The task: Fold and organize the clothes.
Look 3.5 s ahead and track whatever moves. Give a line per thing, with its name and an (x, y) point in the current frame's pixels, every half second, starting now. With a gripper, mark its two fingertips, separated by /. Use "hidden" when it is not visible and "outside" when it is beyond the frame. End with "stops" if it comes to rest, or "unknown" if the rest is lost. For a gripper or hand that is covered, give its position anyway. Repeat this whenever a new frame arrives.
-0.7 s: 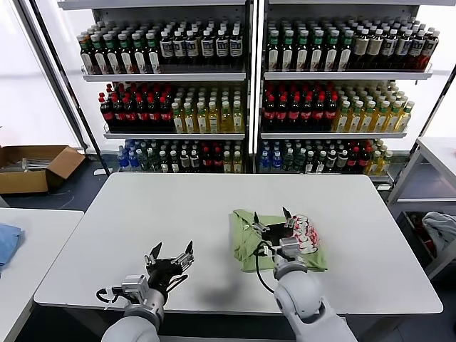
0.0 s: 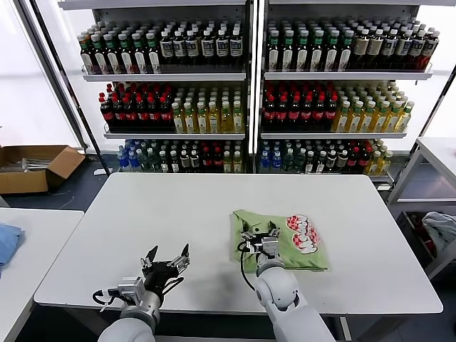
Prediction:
robot's left gripper: (159, 246)/(188, 244) (159, 246)/(188, 244) (165, 247)/(194, 245) (166, 249)/(195, 248) (163, 250)/(192, 248) (163, 250)/(193, 248) (152, 240)/(183, 238) (143, 230)/(174, 227)
robot's right gripper: (270, 222)/(245, 225) (267, 229)/(243, 231) (270, 217)/(243, 220) (278, 223)/(252, 225) (276, 229)/(250, 231) (278, 230)/(252, 232) (297, 210)/(269, 209) (346, 227)/(314, 226)

